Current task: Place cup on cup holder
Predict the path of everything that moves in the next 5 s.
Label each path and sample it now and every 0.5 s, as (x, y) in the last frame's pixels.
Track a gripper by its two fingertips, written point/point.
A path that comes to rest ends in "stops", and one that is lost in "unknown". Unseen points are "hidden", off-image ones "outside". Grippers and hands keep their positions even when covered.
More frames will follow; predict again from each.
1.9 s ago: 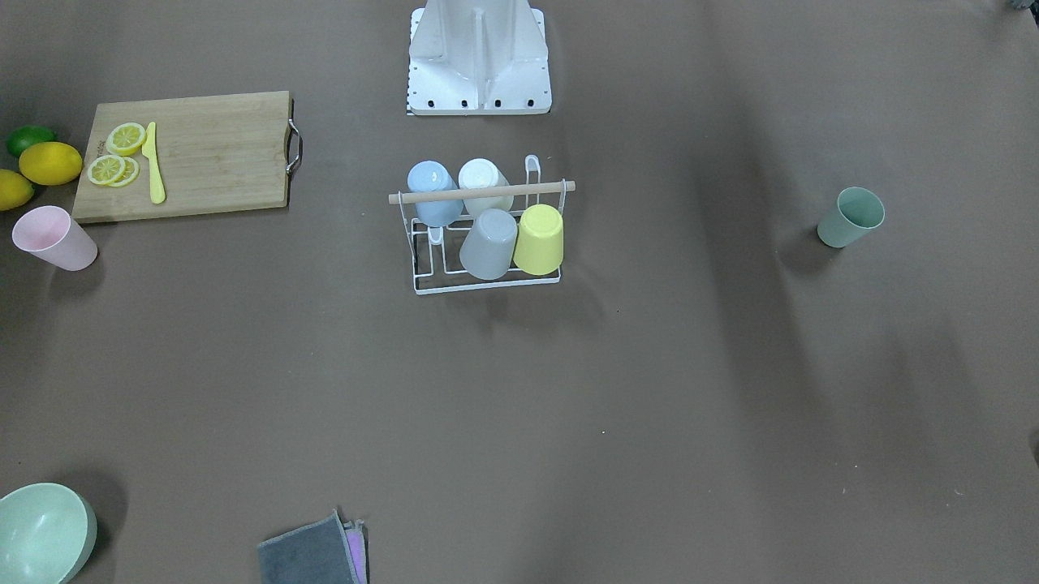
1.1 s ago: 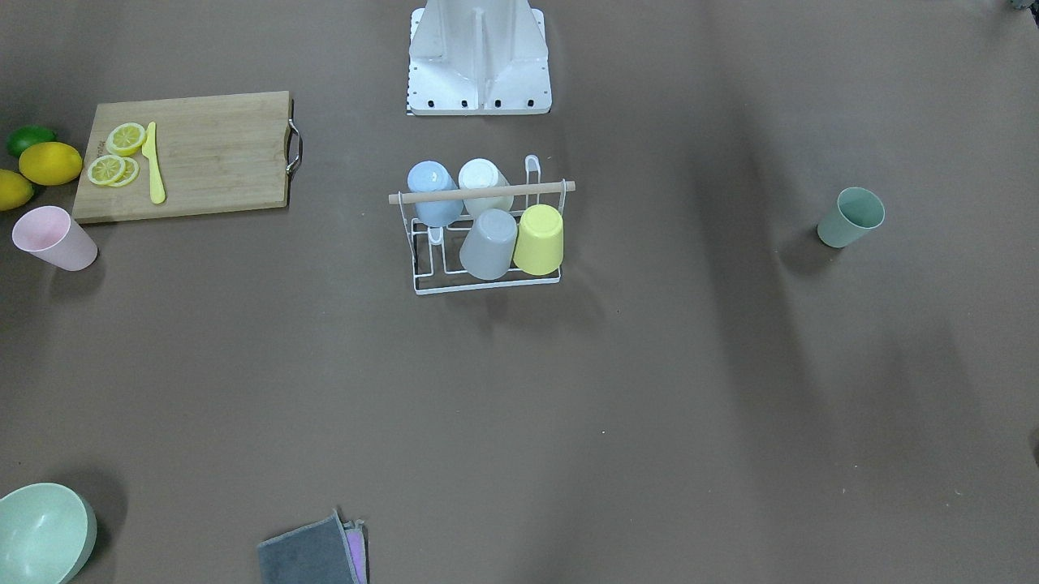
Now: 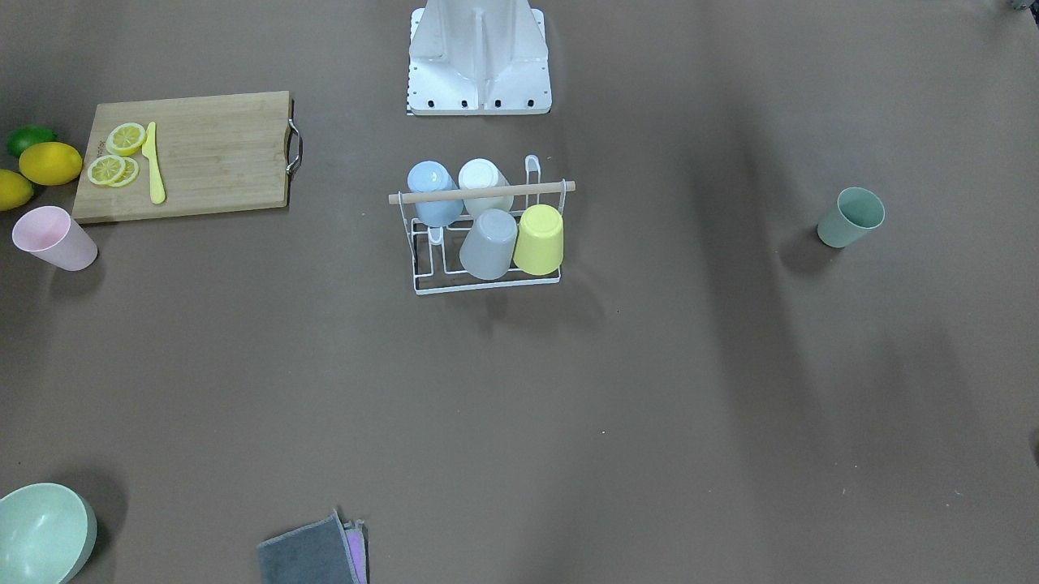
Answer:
robot's left gripper: outside outside outside outside outside/(1008, 248) (992, 247)/(929, 251) (945, 249)/(887, 249) (922, 253)/(869, 250) (893, 253)/(843, 251) (875, 247)/(827, 246) (859, 233)/(812, 233)
robot's right gripper: outside outside outside outside outside (33, 312)/outside (56, 297)/outside (64, 290)/(4, 294) (67, 284)/(9, 288) (73, 274)/(16, 277) (83, 263)/(26, 265)

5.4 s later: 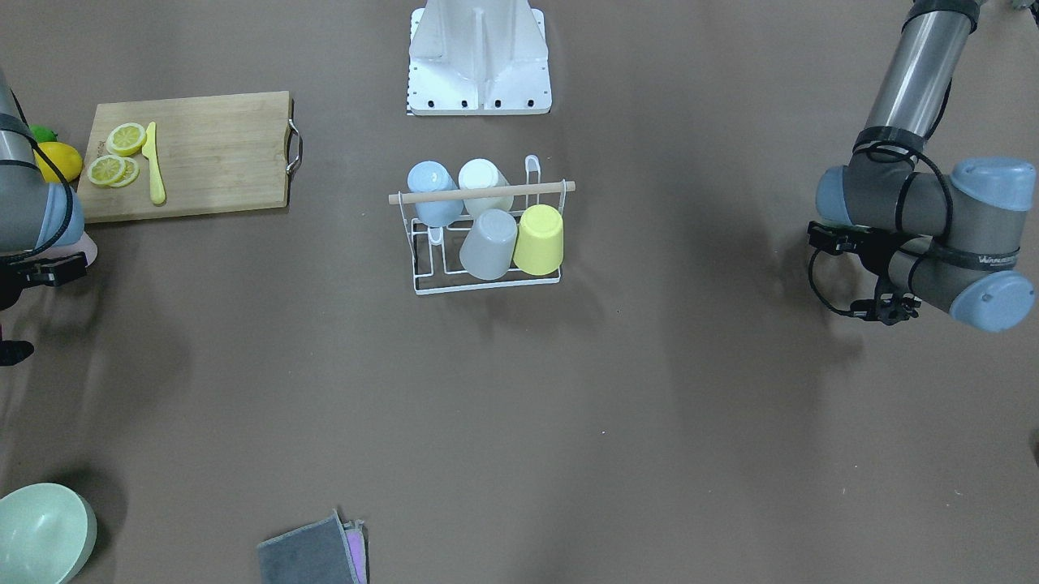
pink cup: (55, 238) hidden hidden hidden hidden hidden hidden hidden (61, 268) (75, 269) (63, 253)
green cup: hidden hidden hidden hidden hidden hidden hidden hidden (990, 226) (984, 279) (929, 288)
robot's left gripper: (857, 226)/(810, 226) (858, 218)/(812, 217) (856, 215)/(811, 213) (846, 209)/(813, 210) (849, 204)/(817, 205) (858, 200)/(826, 199) (888, 203)/(852, 196) (948, 215)/(906, 203) (995, 252)/(948, 233) (990, 297)/(940, 273) (937, 334)/(885, 304)
robot's right gripper: (85, 255)/(29, 258) (89, 251)/(35, 253) (91, 247)/(40, 249) (93, 246)/(45, 247) (96, 243)/(54, 244) (98, 246)/(59, 251) (81, 263)/(44, 274) (72, 271)/(38, 286) (87, 270)/(60, 290) (98, 268)/(80, 294) (93, 249)/(99, 282)

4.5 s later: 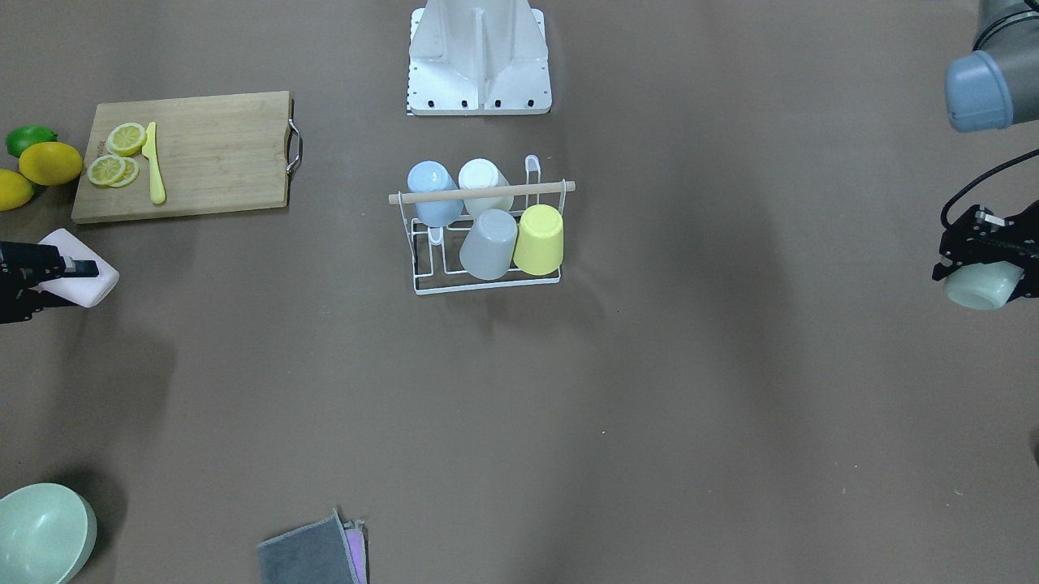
pink cup: (76, 269) (62, 252) (47, 234) (33, 219) (48, 217) (78, 218) (163, 209) (234, 201) (288, 198) (324, 201) (343, 212)
green cup: (984, 282) (925, 289) (866, 295) (848, 295) (861, 288) (870, 281) stops
robot's left gripper: (988, 300)/(937, 276) (932, 336)/(880, 306) (839, 337)/(790, 308) (850, 328)/(804, 303) (863, 319)/(817, 297) (873, 311)/(827, 289) (874, 310)/(828, 289) stops
robot's right gripper: (98, 267)/(82, 293) (91, 247)/(99, 281) (46, 214)/(72, 263) (24, 190)/(55, 247) (19, 178)/(37, 238) (73, 173)/(84, 229) (154, 166)/(170, 217) (231, 158)/(254, 205) (275, 158)/(302, 203) (318, 163)/(347, 206) (337, 175)/(361, 216)

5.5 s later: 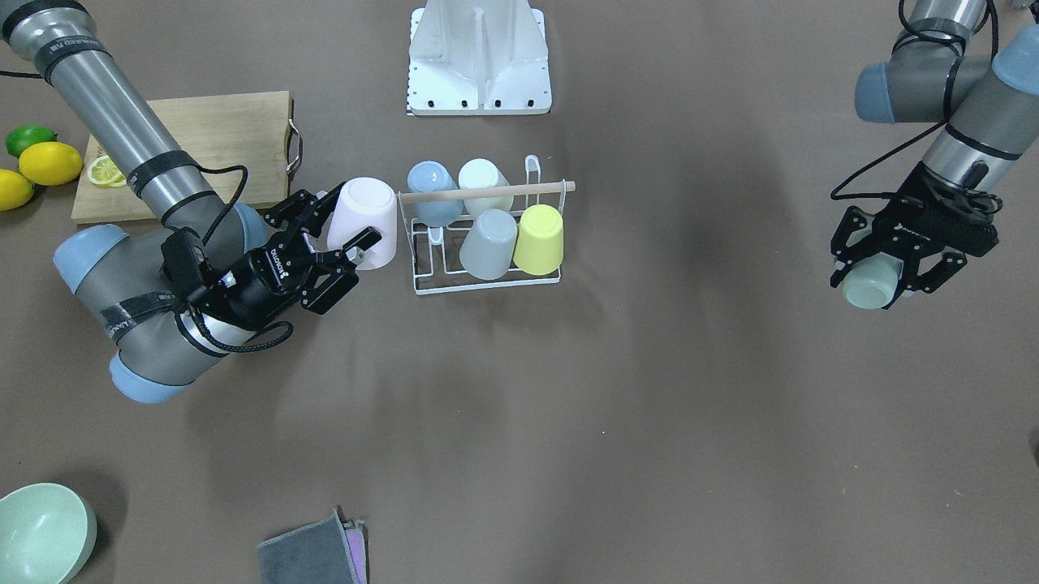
pink cup: (362, 222) (395, 213) (417, 206) (429, 213) (433, 233) (437, 251) stops
green cup: (875, 277) (872, 273) (871, 271) (867, 271) (860, 272) (852, 273) (810, 267) (745, 236) (669, 193) (592, 151) (560, 131)
robot's left gripper: (878, 306)/(832, 287) (876, 302)/(831, 283) (876, 297)/(830, 279) (875, 298)/(829, 280) (865, 299)/(819, 281) (858, 299)/(813, 280) (812, 306)/(765, 280) (747, 275)/(702, 239) (715, 232)/(671, 186) (602, 191)/(557, 149) (545, 127)/(505, 95)
robot's right gripper: (353, 185)/(374, 225) (385, 177)/(408, 216) (412, 169)/(437, 207) (421, 167)/(446, 204) (417, 166)/(448, 212) (399, 175)/(430, 226) (339, 184)/(370, 242) (259, 165)/(297, 231) (181, 128)/(231, 198) (132, 140)/(186, 207) (79, 191)/(119, 238)

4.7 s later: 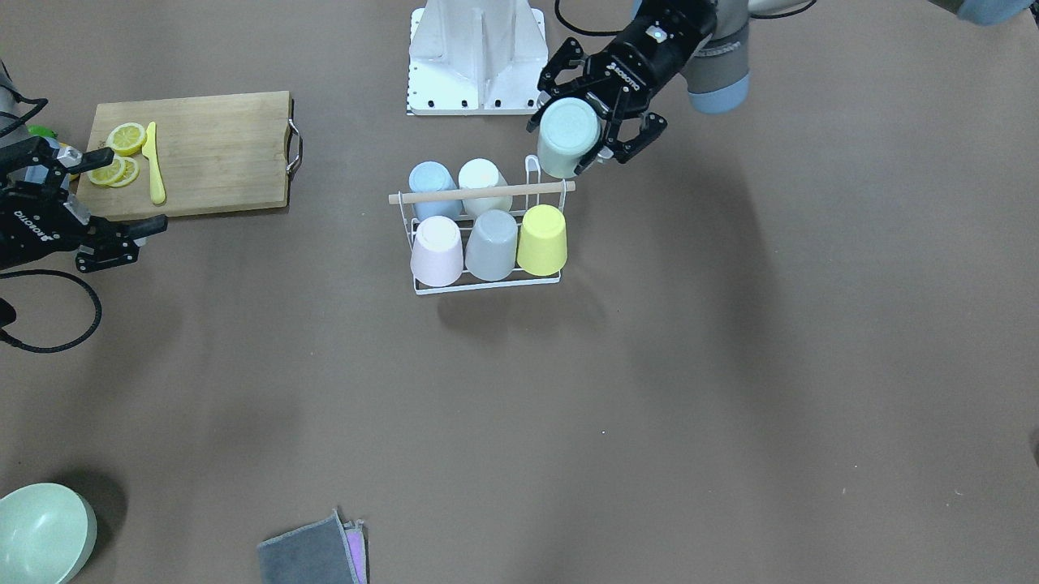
green cup: (567, 136) (556, 128) (546, 121) (539, 121) (537, 127) (534, 130) (532, 134) (531, 145) (532, 161) (532, 176) (532, 182)
robot's left gripper: (571, 169)/(528, 130) (543, 120)/(503, 89) (542, 133)/(505, 106) (543, 143)/(506, 117) (540, 147)/(504, 122) (539, 149)/(503, 124) (534, 153)/(498, 128) (534, 162)/(498, 137) (533, 165)/(498, 141) (542, 174)/(501, 147) (551, 160)/(499, 125)
robot's right gripper: (112, 155)/(163, 217) (80, 212)/(107, 249) (93, 247)/(78, 268) (69, 267)/(29, 275) (4, 303)/outside outside outside outside outside stops

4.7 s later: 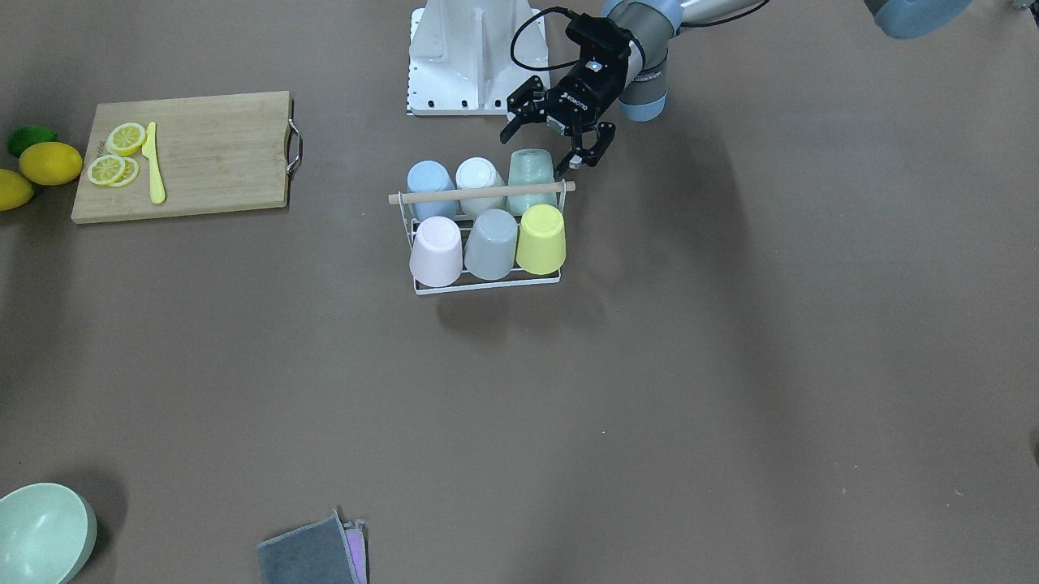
robot's left gripper: (549, 174)/(501, 142) (552, 148)/(497, 111) (593, 205)/(526, 170) (843, 410)/(743, 377) (918, 446)/(830, 428) (950, 382)/(874, 368) (993, 320)/(925, 314) (1029, 252)/(975, 255) outside outside outside

